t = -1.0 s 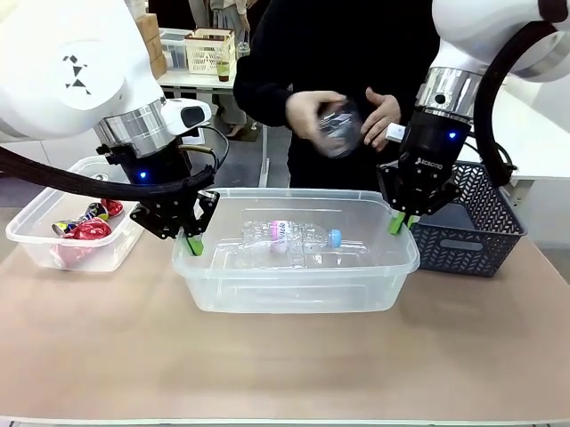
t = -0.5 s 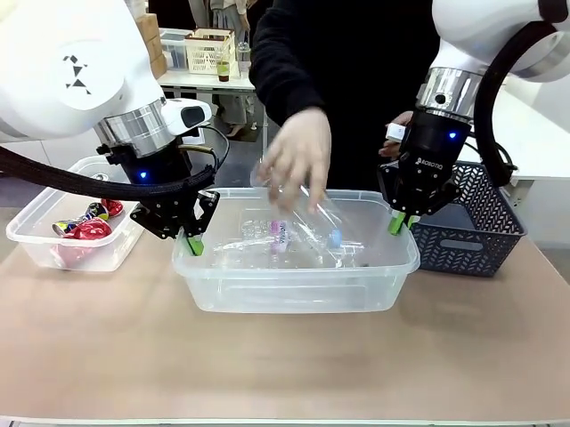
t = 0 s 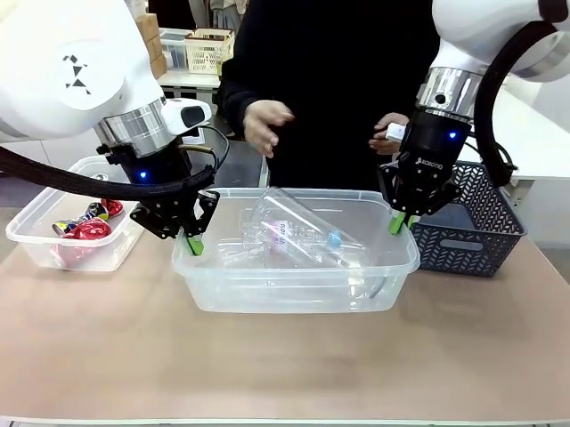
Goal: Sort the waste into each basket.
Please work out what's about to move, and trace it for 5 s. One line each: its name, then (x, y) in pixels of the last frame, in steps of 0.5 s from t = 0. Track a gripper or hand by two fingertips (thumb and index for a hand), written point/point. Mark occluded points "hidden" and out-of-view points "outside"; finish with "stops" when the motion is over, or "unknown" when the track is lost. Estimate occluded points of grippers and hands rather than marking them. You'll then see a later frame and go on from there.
clear plastic bin for bottles: (296, 250) (296, 250) (296, 250) (291, 215) (284, 190) (285, 193) (285, 193) (289, 194) stops
large clear plastic bottle: (312, 243) (312, 243) (312, 243) (305, 209) (298, 183) (298, 185) (298, 186) (302, 188) stops
small bottle with pink label and blue cap: (290, 237) (290, 237) (290, 237) (287, 206) (281, 182) (281, 185) (281, 186) (284, 188) stops
hand on the left: (293, 117)/(277, 141) (224, 155)/(240, 161) (221, 151)/(227, 178) (224, 144)/(225, 181) (227, 141)/(223, 181) (227, 146)/(224, 185) (227, 147)/(224, 186) (229, 149)/(225, 189) (232, 152)/(227, 191) stops
hand on the right: (376, 127)/(374, 136) (330, 125)/(327, 128) (365, 149)/(350, 178) (368, 152)/(353, 196) (363, 158)/(347, 191) (362, 161)/(348, 194) (362, 161)/(348, 195) (357, 159)/(351, 197) (356, 159)/(353, 200) stops
robot's left gripper: (199, 252)/(197, 252) (199, 252)/(197, 252) (199, 252)/(197, 253) (203, 213)/(201, 213) (209, 190)/(207, 191) (209, 193)/(207, 193) (212, 192)/(204, 193) (217, 184)/(198, 187) (213, 154)/(173, 161) (214, 162)/(172, 169) (214, 158)/(172, 166)
robot's right gripper: (398, 235)/(393, 234) (398, 235)/(393, 234) (398, 236)/(393, 234) (385, 201)/(381, 200) (368, 184)/(365, 183) (368, 186)/(364, 185) (368, 186)/(365, 185) (373, 169)/(357, 165) (397, 151)/(361, 140) (409, 166)/(369, 153) (408, 164)/(368, 150)

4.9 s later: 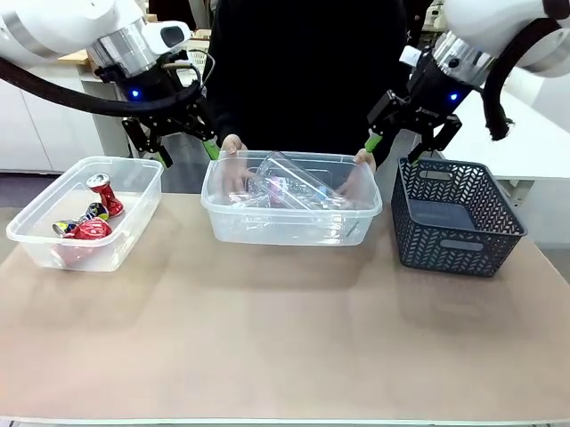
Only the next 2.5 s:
clear plastic bin for bottles: (291, 197) (291, 197) (288, 194) (269, 182) (225, 200) (196, 221)
large clear plastic bottle: (304, 192) (304, 192) (302, 188) (275, 181) (224, 201) (195, 220)
small bottle with pink label and blue cap: (287, 191) (287, 191) (288, 187) (281, 178) (251, 200) (231, 222)
hand on the left: (232, 153)/(228, 192) (232, 153)/(229, 192) (230, 150)/(227, 187) (230, 136)/(221, 166) (230, 150)/(219, 165) (224, 165)/(216, 173)
hand on the right: (356, 160)/(352, 201) (356, 161)/(351, 201) (356, 159)/(350, 198) (335, 161)/(328, 199) (313, 167)/(308, 191) (311, 165)/(306, 175)
robot's left gripper: (214, 158)/(172, 166) (216, 154)/(174, 162) (172, 123)/(144, 151) (90, 104)/(96, 158) stops
robot's right gripper: (408, 163)/(368, 150) (410, 159)/(370, 144) (470, 138)/(448, 88) (531, 121)/(546, 38) (536, 136)/(549, 56) (535, 134)/(547, 54)

